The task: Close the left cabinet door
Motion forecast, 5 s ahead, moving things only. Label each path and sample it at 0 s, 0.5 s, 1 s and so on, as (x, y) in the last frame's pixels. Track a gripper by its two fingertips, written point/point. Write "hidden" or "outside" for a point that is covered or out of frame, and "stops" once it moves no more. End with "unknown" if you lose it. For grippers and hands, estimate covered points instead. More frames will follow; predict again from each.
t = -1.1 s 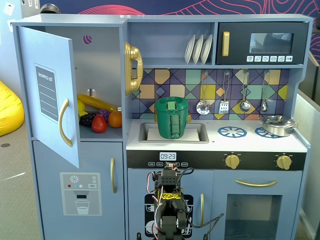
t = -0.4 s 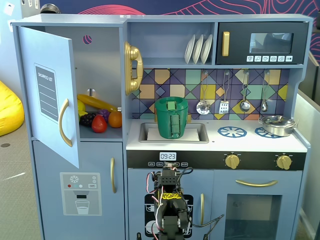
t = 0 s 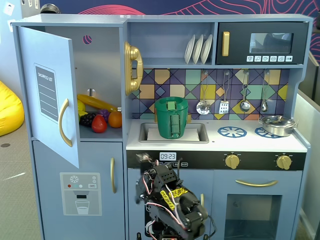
blue cabinet door with shopping list: (50, 95) (50, 95) (50, 95) (50, 95) (58, 91) (69, 87) (72, 83) stops
gripper: (148, 206)/(148, 206) (110, 171)/(110, 171) (79, 150)/(79, 150) (53, 147)/(53, 147) (58, 140)/(58, 140) (90, 127)/(90, 127) (119, 117)/(119, 117) (143, 137)/(143, 137) (172, 187)/(172, 187) (175, 220)/(175, 220) (175, 221)/(175, 221)

